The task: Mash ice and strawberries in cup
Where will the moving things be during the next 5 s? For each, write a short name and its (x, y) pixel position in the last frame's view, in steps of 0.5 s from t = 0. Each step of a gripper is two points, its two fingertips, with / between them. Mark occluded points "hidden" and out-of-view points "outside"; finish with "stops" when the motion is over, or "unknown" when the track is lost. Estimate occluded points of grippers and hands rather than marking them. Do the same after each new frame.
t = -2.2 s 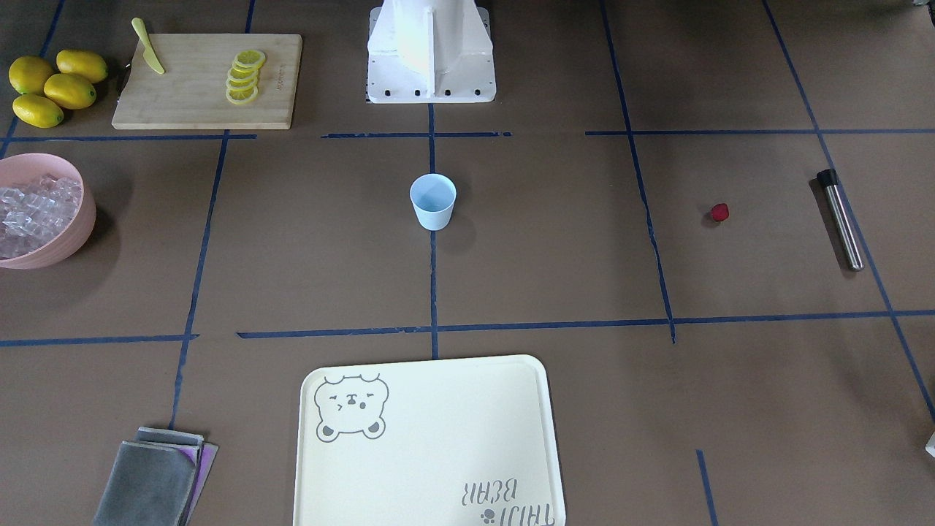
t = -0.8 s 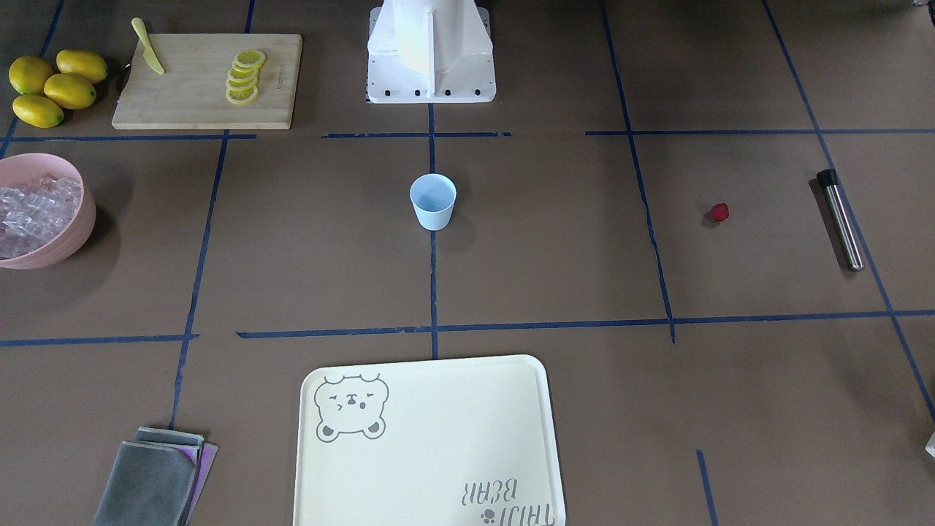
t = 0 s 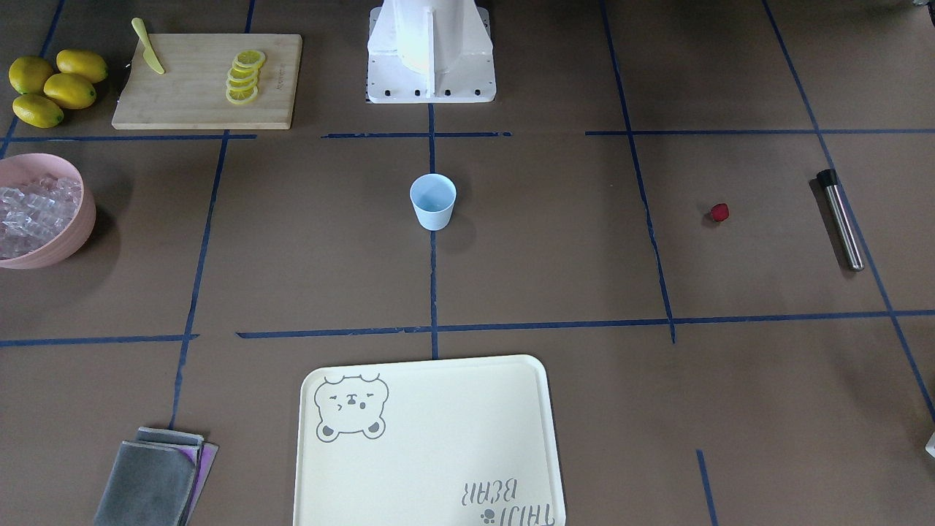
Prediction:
clear ice cube: (26, 225) (26, 225) (26, 225) (26, 225) (25, 226) (23, 227) (33, 227) (162, 218) (269, 207) (343, 195) (416, 183)
robot's right gripper: outside (4, 206)/outside (40, 215)/outside (46, 218)/outside (40, 221)/(5, 223) (32, 222)/(16, 224) (27, 227)/(10, 230) (134, 223)/(119, 226) (315, 203)/(300, 204) (420, 194)/(406, 193) (436, 184)/(422, 184)

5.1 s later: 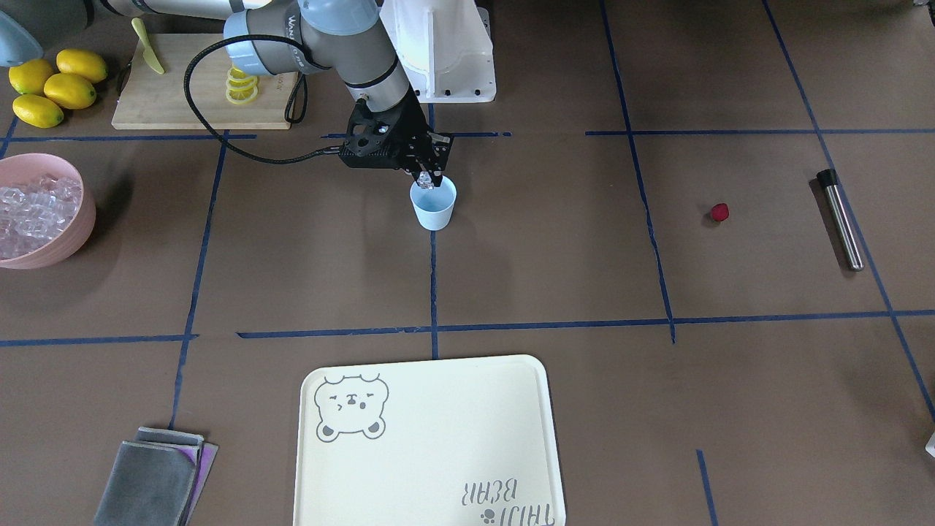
clear ice cube: (425, 181) (432, 202) stops
robot's right gripper: (437, 183)/(423, 183) (445, 180)/(420, 179) (408, 190)/(367, 187) (237, 194)/(194, 193) (95, 173)/(46, 179) (61, 155)/(0, 175) (41, 162)/outside (14, 172)/outside (27, 178)/outside (32, 180)/outside (36, 182)/outside

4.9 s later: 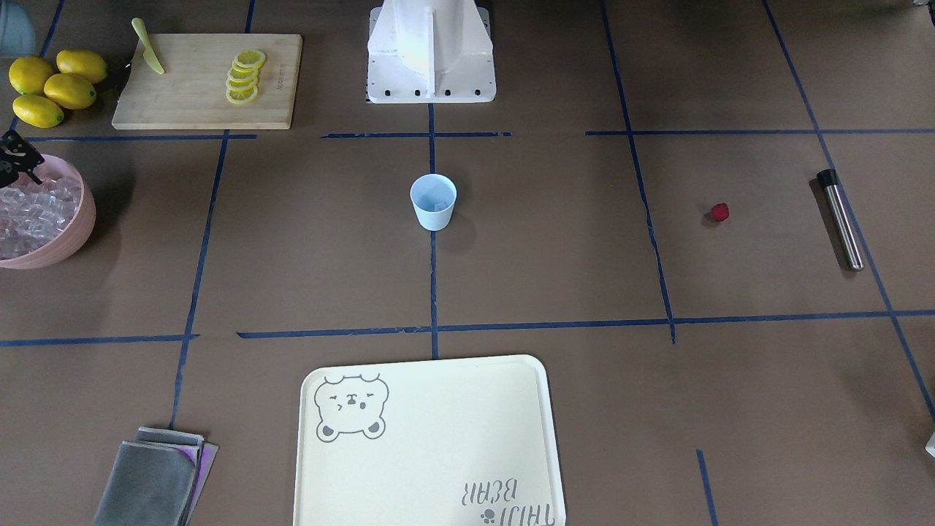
clear ice cube: (16, 202) (16, 202) (14, 200) (9, 195) (81, 192) (200, 190) (350, 184) (426, 183) (431, 200) stops
robot's right gripper: (36, 182)/outside (31, 189)/outside (21, 197)/(8, 204) (13, 192)/outside (38, 189)/(24, 196) (209, 192)/(195, 198) (362, 186)/(350, 189) (436, 184)/(424, 187) (450, 184)/(430, 188) (429, 181)/(386, 189) (258, 170)/(214, 175)

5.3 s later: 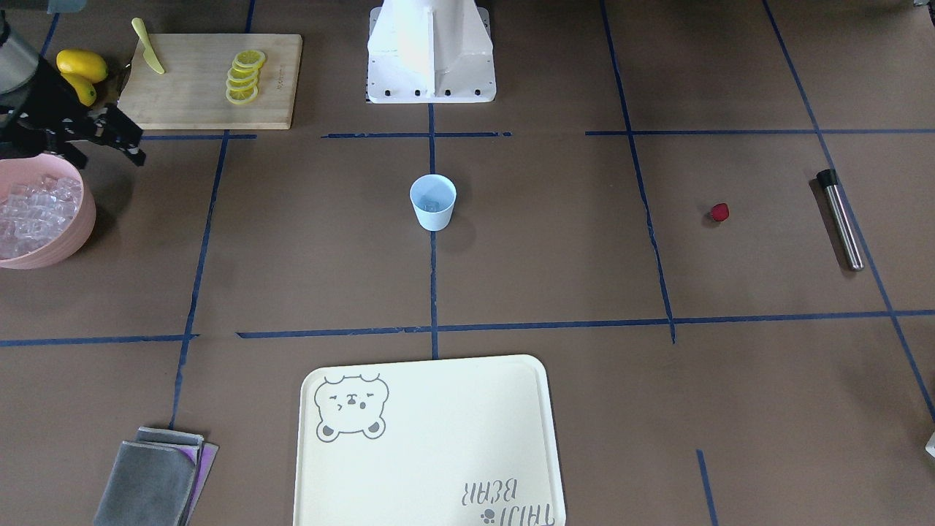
clear ice cube: (60, 200) (60, 200) (60, 200) (60, 200) (60, 200) (61, 199) (68, 192) (75, 186) (183, 176) (337, 164) (372, 178)
robot's right gripper: (141, 163)/(91, 166) (53, 173)/outside (46, 190)/outside (61, 199)/(10, 193) (64, 200)/(19, 195) (67, 201)/(26, 196) (61, 199)/(43, 198) (74, 186)/(56, 186) (190, 177)/(173, 178) (351, 161)/(334, 162) (429, 179)/(413, 180)

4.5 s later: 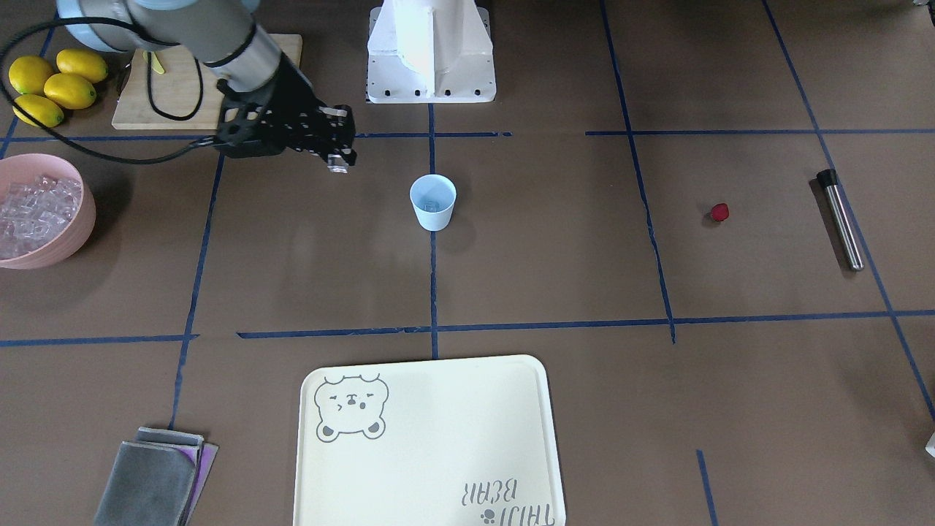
clear ice cube: (337, 164) (372, 178) (407, 192) (435, 203) stops
robot's left gripper: outside outside outside outside outside/(926, 147) (871, 178)/(820, 169) (769, 187)/(722, 181) (752, 194)/(704, 190) (743, 208)/(697, 203) (740, 212)/(695, 207) (740, 215)/(694, 211)
robot's right gripper: (351, 161)/(334, 162) (429, 179)/(413, 180) (443, 189)/(422, 189) (452, 179)/(405, 179) (303, 197)/(255, 192) (126, 195)/(74, 195) (79, 187)/(26, 189) stops

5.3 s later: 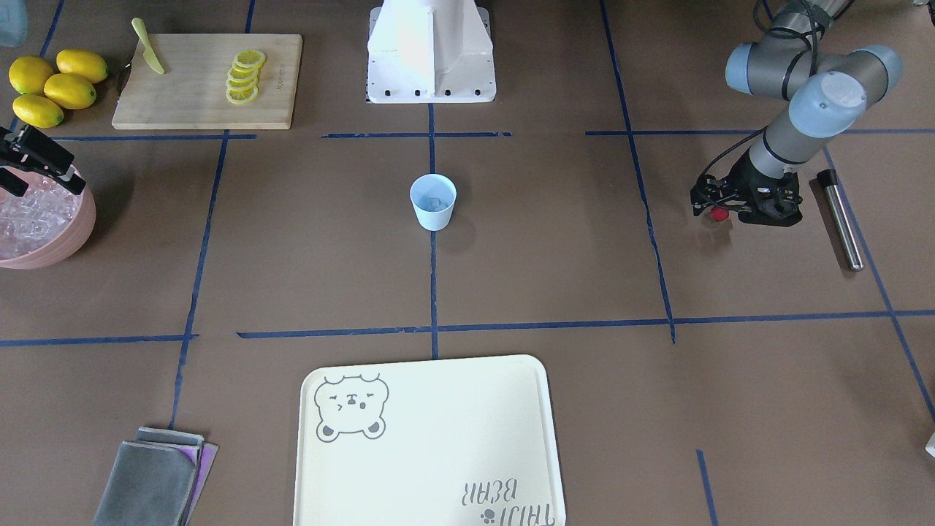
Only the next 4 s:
red strawberry: (719, 212) (682, 216) (645, 220) (582, 210) (510, 197) (438, 183) (433, 190) (431, 198) (430, 206)
robot's left gripper: (738, 216)/(695, 212) (719, 217)/(703, 216) (667, 226)/(652, 223) (530, 199)/(514, 196) (444, 184)/(428, 181) (439, 187)/(423, 185) (447, 193)/(424, 190) (467, 196)/(429, 191) (585, 214)/(547, 207)

